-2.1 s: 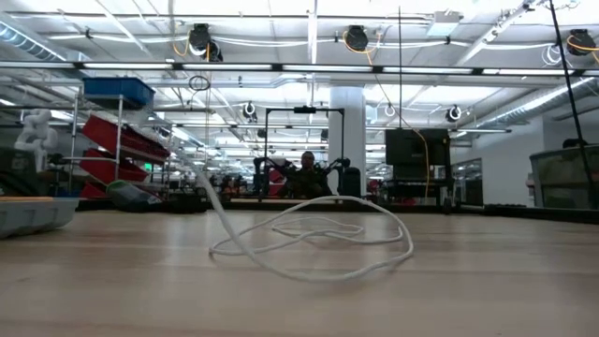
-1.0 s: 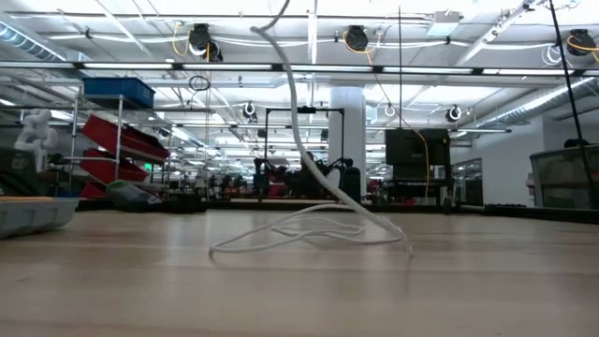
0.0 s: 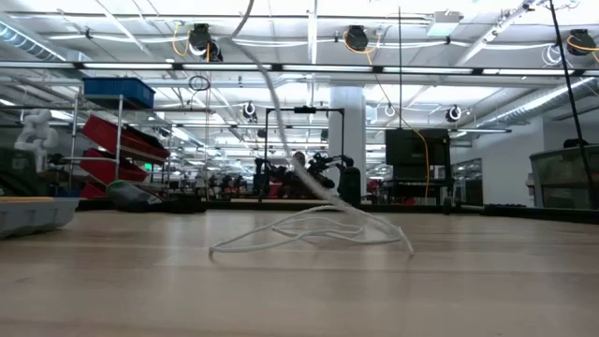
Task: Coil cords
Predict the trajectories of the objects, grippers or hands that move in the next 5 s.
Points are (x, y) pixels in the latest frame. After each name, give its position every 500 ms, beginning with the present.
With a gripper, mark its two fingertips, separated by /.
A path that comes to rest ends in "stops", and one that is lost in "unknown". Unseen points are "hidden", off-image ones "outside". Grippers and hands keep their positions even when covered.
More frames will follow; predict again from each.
white cord: (306, 189) (305, 198) (309, 204) (321, 205) (325, 206) (325, 206) (325, 206) (324, 205) (319, 204) (316, 203) (322, 204)
right gripper: outside outside outside (335, 52)/(340, 63) (346, 44)/(349, 57) (318, 3)/(322, 12) outside outside outside outside outside

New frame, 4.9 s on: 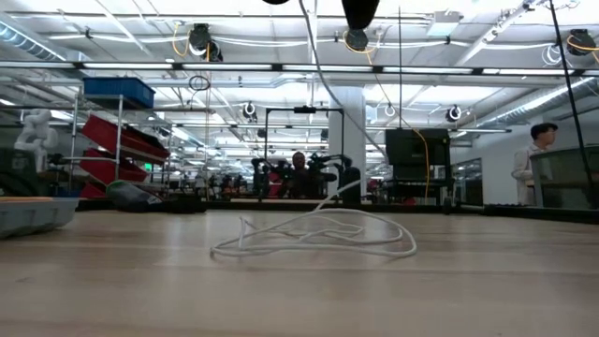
white cord: (321, 204) (328, 206) (333, 206) (334, 207) (328, 206) (328, 206) (329, 205) (330, 206) (328, 204) (320, 203) (292, 208)
right gripper: outside (285, 1)/(291, 11) (333, 10)/(340, 23) (371, 7)/(377, 15) outside outside outside outside outside outside (352, 0)/(357, 6)

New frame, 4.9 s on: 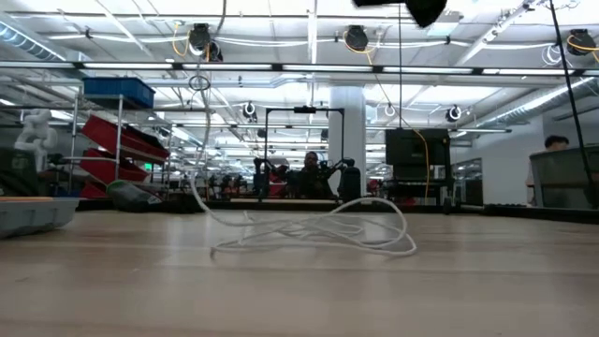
white cord: (292, 208) (292, 207) (293, 207) (293, 207) (292, 207) (297, 205) (304, 202) (309, 199) (296, 203) (295, 208) (299, 211)
right gripper: (352, 0)/(357, 6) outside outside outside outside outside outside outside outside outside (298, 0)/(301, 6)

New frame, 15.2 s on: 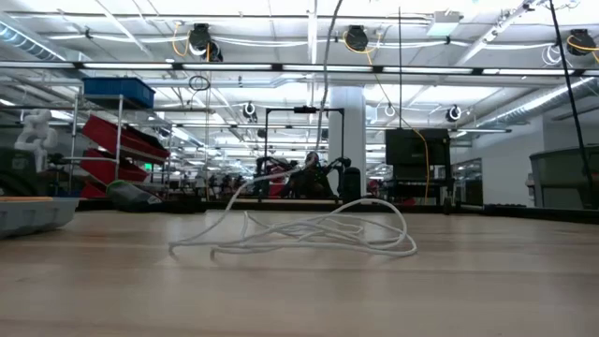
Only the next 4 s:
white cord: (301, 213) (313, 212) (313, 211) (313, 210) (314, 210) (315, 210) (317, 210) (317, 210) (310, 211)

